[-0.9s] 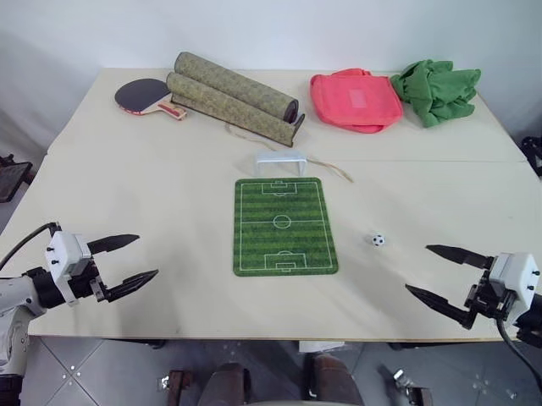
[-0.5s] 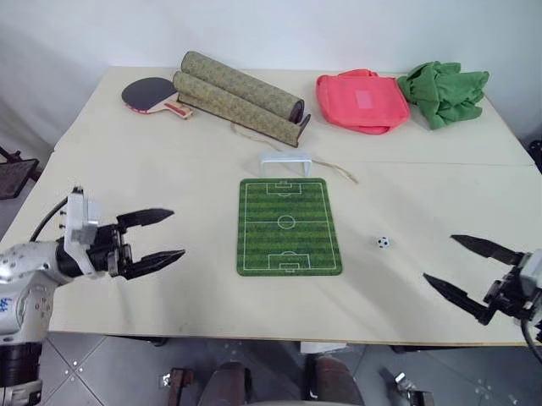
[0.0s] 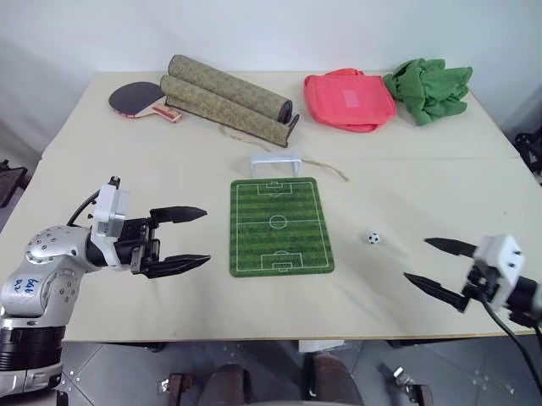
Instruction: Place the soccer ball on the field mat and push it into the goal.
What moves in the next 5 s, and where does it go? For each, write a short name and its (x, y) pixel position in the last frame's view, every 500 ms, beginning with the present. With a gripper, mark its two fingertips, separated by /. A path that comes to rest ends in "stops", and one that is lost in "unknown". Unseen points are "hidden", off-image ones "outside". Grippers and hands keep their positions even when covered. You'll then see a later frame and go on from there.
small black and white soccer ball: (373, 239) (377, 239) (374, 235) (346, 226) (282, 266) (280, 261) (280, 262) (280, 267) (280, 267) (283, 267) (277, 232)
left gripper: (207, 213)/(211, 257) (215, 222)/(218, 267) (213, 222)/(217, 267) (207, 227)/(211, 272) (202, 245)/(206, 288) (206, 244)/(209, 288) (206, 245)/(210, 289) (204, 245)/(208, 289) stops
right gripper: (423, 240)/(403, 273) (379, 221)/(363, 248) (354, 221)/(347, 234) (321, 216)/(319, 229) (258, 261)/(258, 276) (257, 254)/(257, 270) (256, 243)/(257, 269) (263, 237)/(264, 274) (296, 268)/(297, 293) (274, 291)/(274, 293) (271, 235)/(271, 238)

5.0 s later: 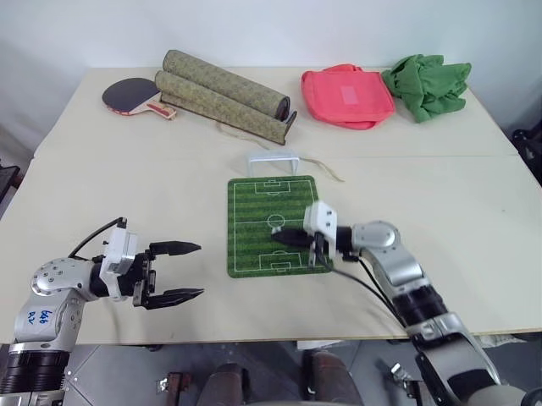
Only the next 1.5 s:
small black and white soccer ball: (277, 232) (271, 169) (271, 162) (276, 162)
left gripper: (202, 247)/(204, 290) (202, 250)/(205, 293) (173, 236)/(182, 275) (155, 211)/(174, 244)
right gripper: (271, 235)/(271, 238) (266, 239)/(266, 240) (370, 266)/(370, 268) (405, 216)/(384, 260)

